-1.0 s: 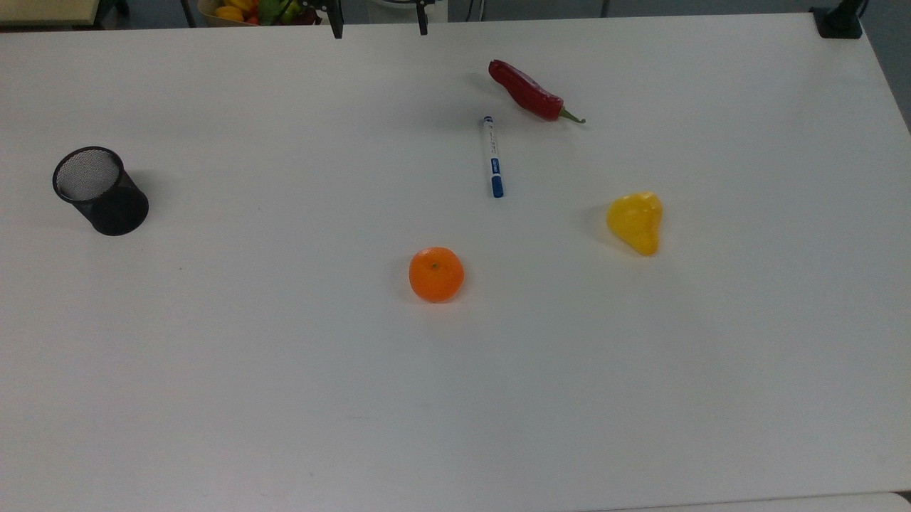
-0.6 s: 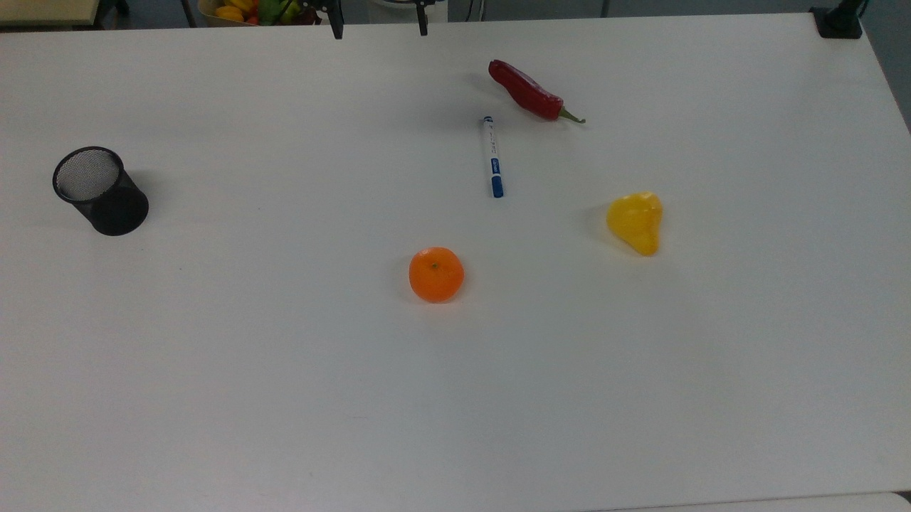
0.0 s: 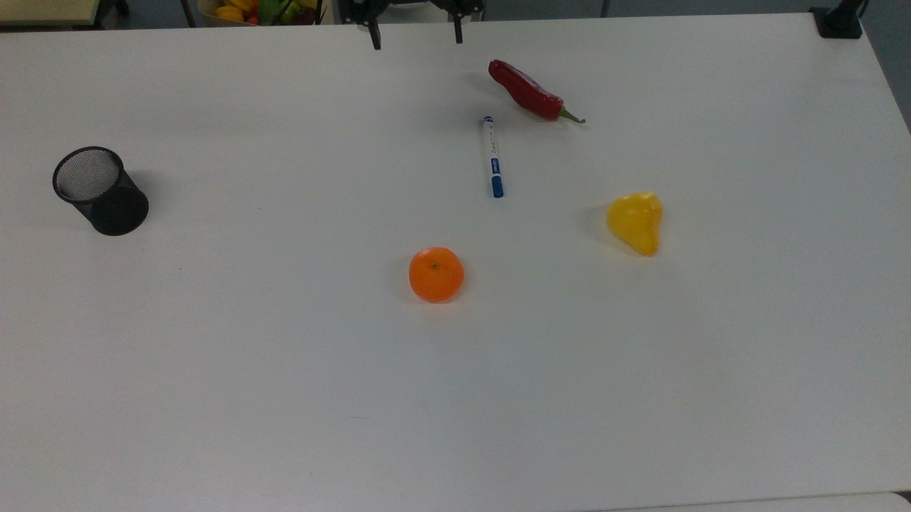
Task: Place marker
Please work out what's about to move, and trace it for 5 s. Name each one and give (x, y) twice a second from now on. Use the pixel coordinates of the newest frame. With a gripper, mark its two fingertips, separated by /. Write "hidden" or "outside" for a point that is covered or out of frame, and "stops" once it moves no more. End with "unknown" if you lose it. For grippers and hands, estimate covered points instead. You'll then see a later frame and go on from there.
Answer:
white marker with blue cap: (492, 156) (492, 156) (492, 156) (492, 156) (494, 157) (501, 158) (496, 156) (475, 134) (423, 77) (360, 35) (217, 54)
black two-finger robot gripper: (377, 48)/(460, 43) (438, 95)/(509, 89) (468, 157)/(529, 155) (473, 170)/(528, 169) (482, 179)/(519, 179) (495, 185)/(508, 185) (488, 183)/(503, 183) (462, 160)/(478, 160) (409, 104)/(426, 105) (343, 61)/(362, 61) (191, 72)/(207, 75)

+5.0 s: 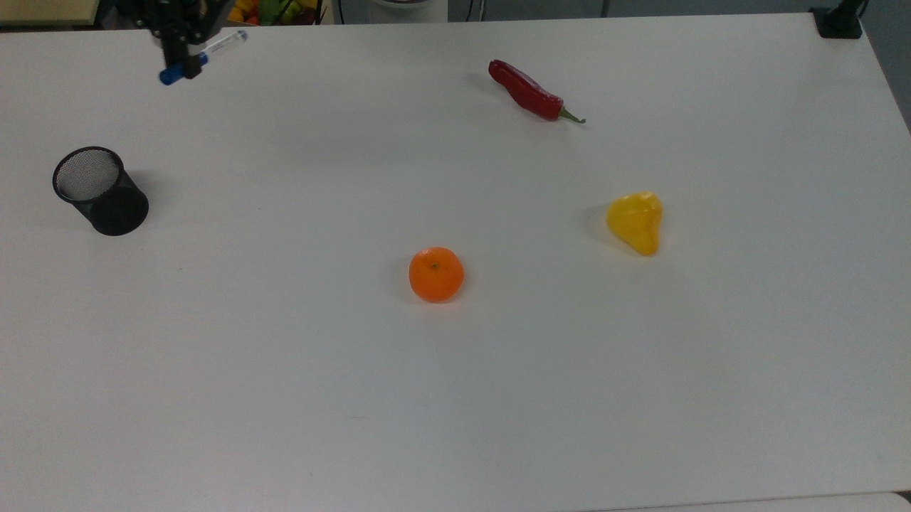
white marker with blue cap: (202, 57) (71, 120) (51, 150) (56, 171) (71, 182) (88, 191) stops
black two-finger robot gripper: (175, 74)/(191, 77) (37, 132)/(51, 136) (19, 161)/(32, 166) (23, 179)/(36, 185) (23, 178)/(55, 187) (6, 142)/(78, 164) (29, 71)/(92, 101) (78, 0)/(148, 16) outside (279, 30)/(366, 28) (274, 34)/(361, 28)

